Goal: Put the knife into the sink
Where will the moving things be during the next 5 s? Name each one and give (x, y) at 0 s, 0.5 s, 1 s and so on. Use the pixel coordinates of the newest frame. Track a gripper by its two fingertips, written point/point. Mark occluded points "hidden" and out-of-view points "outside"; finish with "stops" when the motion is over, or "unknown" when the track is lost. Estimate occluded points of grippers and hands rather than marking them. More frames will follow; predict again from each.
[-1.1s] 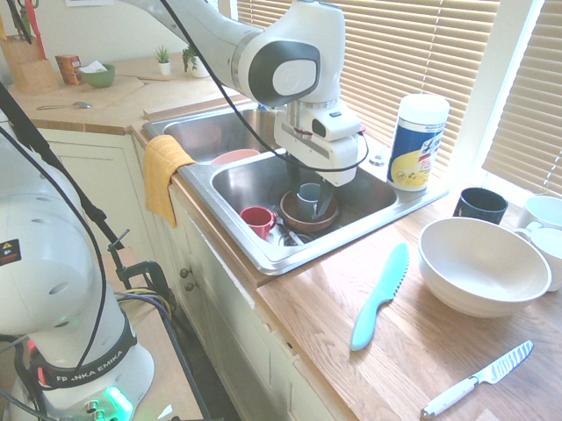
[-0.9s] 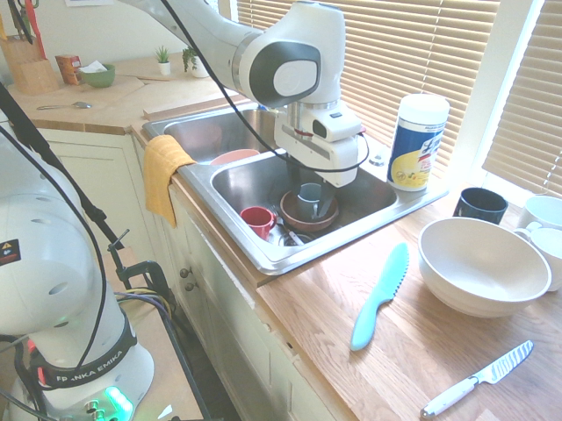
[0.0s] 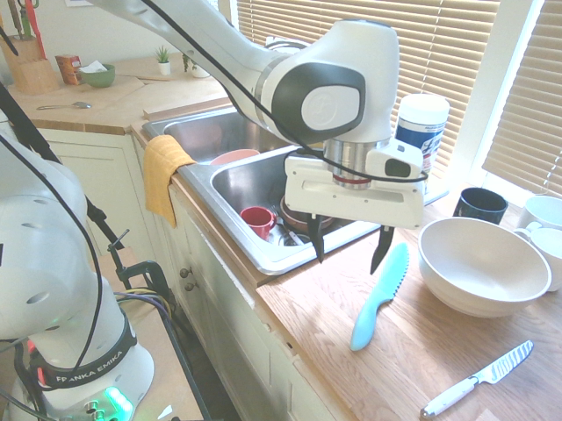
light blue plastic knife: (380, 296) (380, 296) (380, 296) (380, 296) (380, 297) (378, 299) (368, 287) (374, 235) (362, 183) (331, 166) (300, 189)
gripper: (373, 266)/(325, 257) (387, 297)/(340, 285) (400, 296)/(354, 281) (403, 303)/(357, 286) (397, 305)/(366, 293) (386, 302)/(377, 298) (372, 291)/(363, 287) (380, 243)/(371, 240) (379, 180)/(370, 177) (327, 161)/(323, 158) (298, 186)/(295, 182)

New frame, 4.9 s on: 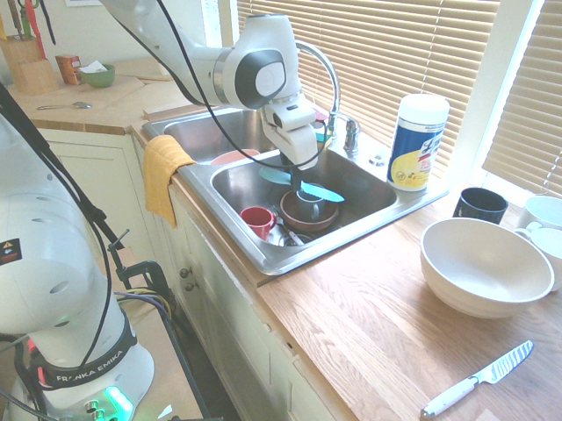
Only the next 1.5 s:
light blue plastic knife: (299, 186) (305, 206) (307, 226) hidden
gripper: (298, 182)/(295, 179) (303, 206)/(300, 203) (306, 225)/(303, 222) (302, 244)/(299, 240)

